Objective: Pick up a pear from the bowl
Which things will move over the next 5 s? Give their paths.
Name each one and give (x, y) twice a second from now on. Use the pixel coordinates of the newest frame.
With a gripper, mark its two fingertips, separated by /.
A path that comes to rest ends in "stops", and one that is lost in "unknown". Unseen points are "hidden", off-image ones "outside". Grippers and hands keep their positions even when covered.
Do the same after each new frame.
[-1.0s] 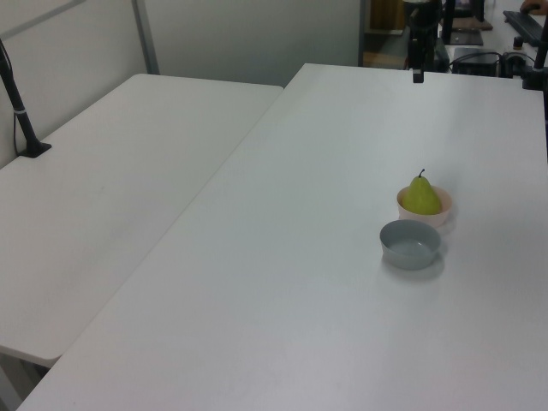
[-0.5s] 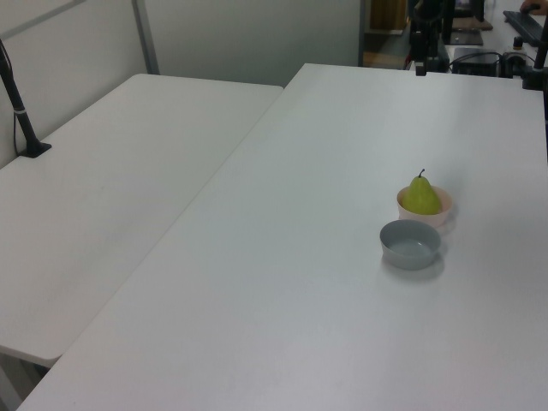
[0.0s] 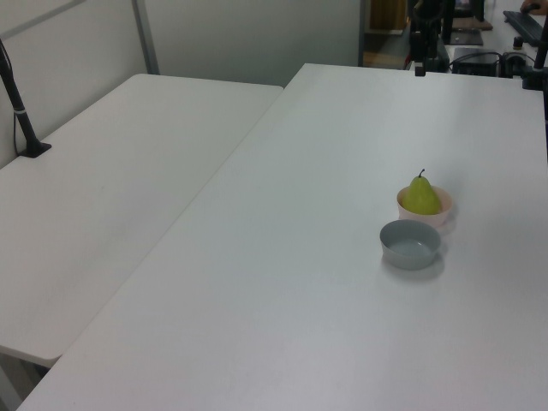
green pear: (421, 199) (421, 199) (421, 199) (421, 199) (421, 199) (421, 199) (421, 198) (421, 197) (420, 191) (423, 173) (421, 139)
gripper: (431, 59)/(420, 76) (415, 74)/(409, 92) (406, 97)/(406, 118) (414, 151)/(420, 173) (412, 178)/(421, 199) (418, 185)/(430, 202) (419, 186)/(429, 199) (419, 186)/(429, 199) (419, 179)/(428, 191) (424, 162)/(433, 173) (420, 130)/(427, 139)

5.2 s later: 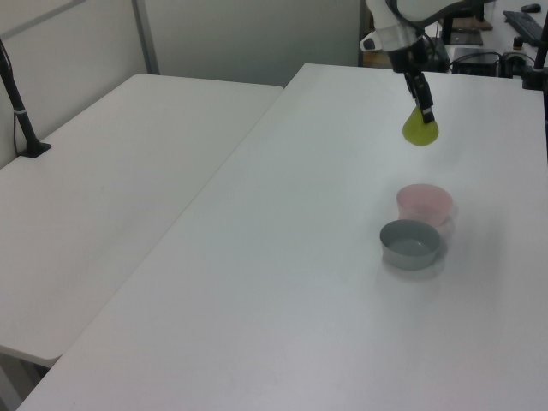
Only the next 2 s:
green pear: (420, 126) (406, 142) (398, 154) stops
gripper: (424, 114)/(429, 123) (410, 130)/(413, 139) (402, 139)/(406, 152) (397, 92)/(396, 110) (425, 53)/(414, 69)

